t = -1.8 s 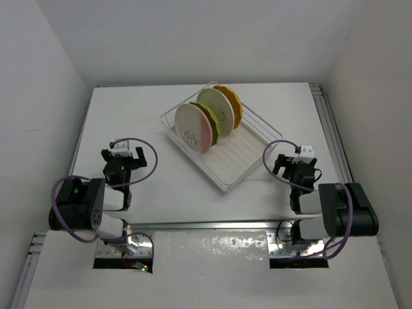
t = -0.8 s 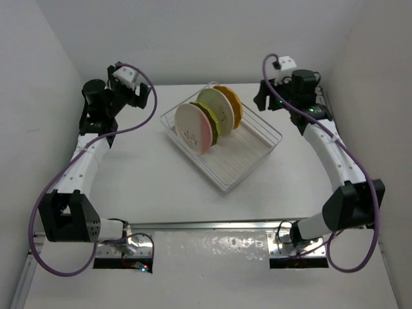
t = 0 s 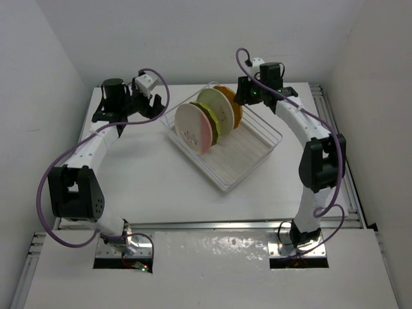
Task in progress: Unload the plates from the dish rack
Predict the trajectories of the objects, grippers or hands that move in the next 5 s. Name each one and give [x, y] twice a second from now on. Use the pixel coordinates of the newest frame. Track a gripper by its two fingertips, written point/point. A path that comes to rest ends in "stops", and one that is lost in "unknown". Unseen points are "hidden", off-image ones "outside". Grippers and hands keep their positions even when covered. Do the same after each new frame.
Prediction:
orange polka-dot plate: [226, 108] [226, 108] [230, 94] [264, 73] [277, 91] [285, 89] [303, 103] [297, 91] [291, 90] [288, 103] [288, 113]
robot's left gripper: [153, 97]/[164, 106] [150, 99]/[161, 109] [148, 100]/[160, 109] [148, 103]/[160, 112] [147, 113]/[159, 122] [146, 118]/[158, 127] [142, 117]/[155, 126] [143, 119]/[156, 128] [145, 122]/[157, 132] [144, 122]/[158, 133] [145, 107]/[161, 119]
robot's right gripper: [236, 99]/[244, 97] [234, 103]/[238, 102] [241, 90]/[244, 89] [275, 72]/[278, 74] [287, 99]/[289, 102] [294, 98]/[295, 101] [308, 111]/[309, 113] [311, 100]/[312, 103] [299, 97]/[300, 100] [294, 113]/[294, 115] [296, 112]/[295, 127]

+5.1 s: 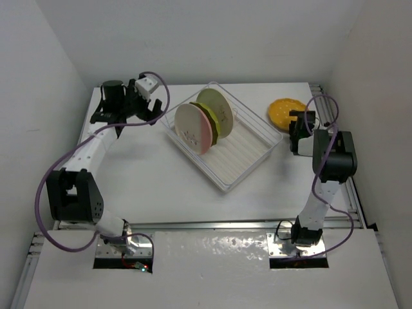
pink and cream plate: [193, 129] [193, 129] [193, 129] [192, 130] [192, 129] [192, 127] [190, 119] [189, 115] [188, 107] [186, 106] [183, 104]
robot's left gripper: [148, 99]/[163, 111] [173, 100]/[179, 115] [183, 111]/[185, 118] [177, 115]/[177, 115] [182, 107]/[182, 107] [183, 105]/[183, 105] [182, 93]/[182, 93] [181, 87]/[181, 88] [179, 82]/[179, 82] [177, 84]/[177, 84] [174, 77]/[174, 77]
robot's right gripper: [295, 112]/[295, 129] [292, 120]/[304, 135] [291, 116]/[307, 129] [289, 122]/[307, 134] [286, 124]/[303, 134] [286, 125]/[304, 134] [285, 125]/[304, 133] [281, 122]/[301, 129] [281, 121]/[301, 127] stops

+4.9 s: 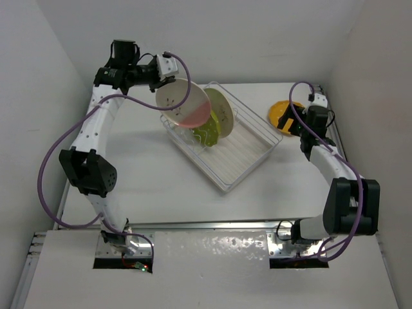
pink and cream plate: [183, 103] [180, 106] [173, 114] [169, 122] [172, 131] [175, 135] [176, 135] [176, 135] [174, 136] stops
robot's left gripper: [174, 78]/[174, 78] [167, 82]/[167, 82] [155, 85]/[155, 85] [152, 99]/[152, 99] [155, 117]/[155, 117] [157, 118]/[157, 118] [157, 118]/[157, 118] [157, 119]/[157, 119] [157, 119]/[158, 120] [157, 127]/[159, 127] [157, 128]/[159, 127]
robot's right gripper: [281, 119]/[301, 125] [281, 118]/[301, 124] [279, 119]/[299, 125] [279, 119]/[299, 125] [278, 119]/[298, 125] [239, 115]/[256, 120] [213, 133]/[224, 138] [201, 138]/[208, 143] [199, 136]/[199, 137] [196, 138]/[196, 138] [191, 134]/[200, 143]

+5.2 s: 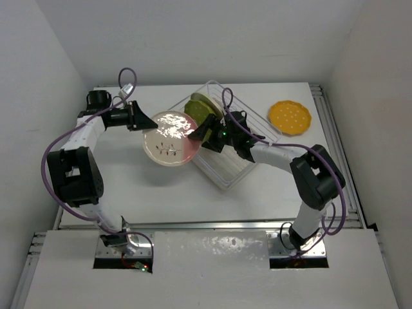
pink and cream plate: [171, 138] [144, 123] [122, 112] [128, 129] [130, 137] [130, 140] stops
pale green and cream plate: [209, 115] [212, 113] [214, 112] [214, 112] [214, 112] [214, 112] [214, 112] [214, 112] [215, 112] [229, 72] [187, 84]
robot's left gripper: [156, 125]/[156, 125] [137, 111]/[138, 110] [102, 101]/[103, 101] [113, 126]/[113, 126] [113, 133]/[114, 132] [111, 142]/[114, 138] [100, 142]/[108, 135] [90, 118]/[102, 115] [96, 119]/[108, 117] [103, 107]/[114, 107] [131, 89]/[142, 91]
robot's right gripper: [191, 134]/[202, 143] [191, 128]/[207, 132] [189, 121]/[205, 123] [189, 120]/[205, 121] [189, 120]/[206, 121] [192, 116]/[209, 117] [213, 108]/[223, 106] [220, 100]/[234, 97] [221, 109]/[223, 108] [236, 78]/[238, 77] [197, 74]/[199, 74]

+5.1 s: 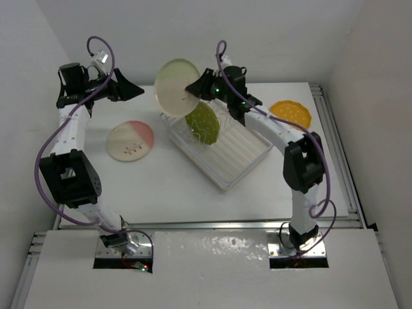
pale green and cream plate: [178, 88] [166, 104] [164, 99] [149, 102] [124, 113] [120, 135] [130, 140] stops
robot's left gripper: [132, 90]/[143, 90] [134, 100]/[144, 95] [144, 97]/[145, 96] [127, 100]/[127, 99] [91, 115]/[92, 114] [102, 133]/[102, 132] [109, 145]/[113, 139] [105, 143]/[118, 136] [107, 143]/[109, 143] [108, 145]/[112, 143] [102, 139]/[112, 135]
robot's right gripper: [188, 86]/[189, 87] [169, 99]/[171, 100] [174, 93]/[174, 94] [166, 96]/[178, 102] [173, 87]/[188, 89] [178, 93]/[194, 91] [179, 95]/[195, 93] [182, 96]/[200, 94] [196, 104]/[216, 99] [200, 111]/[216, 106] [202, 113]/[207, 111]

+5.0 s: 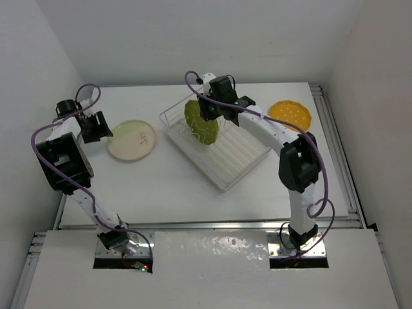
green polka-dot plate: [202, 122] [202, 122] [222, 101] [267, 88] [299, 95] [325, 92] [324, 99] [318, 97] [298, 99] [291, 110] [290, 114]
robot's left gripper: [101, 139]/[112, 135] [99, 134]/[109, 130] [98, 131]/[109, 127] [97, 127]/[108, 123] [98, 126]/[108, 122] [98, 127]/[109, 123] [96, 123]/[107, 120] [94, 120]/[105, 117] [95, 121]/[106, 117] stops
robot's right gripper: [202, 113]/[207, 111] [203, 112]/[207, 110] [212, 85]/[216, 85] [274, 88]/[276, 91] [308, 98]/[309, 102] [336, 95]/[336, 98] [356, 105]/[356, 109] [322, 95]/[323, 98] [306, 102]/[306, 105] [300, 114]/[300, 117] [299, 117]/[299, 121]

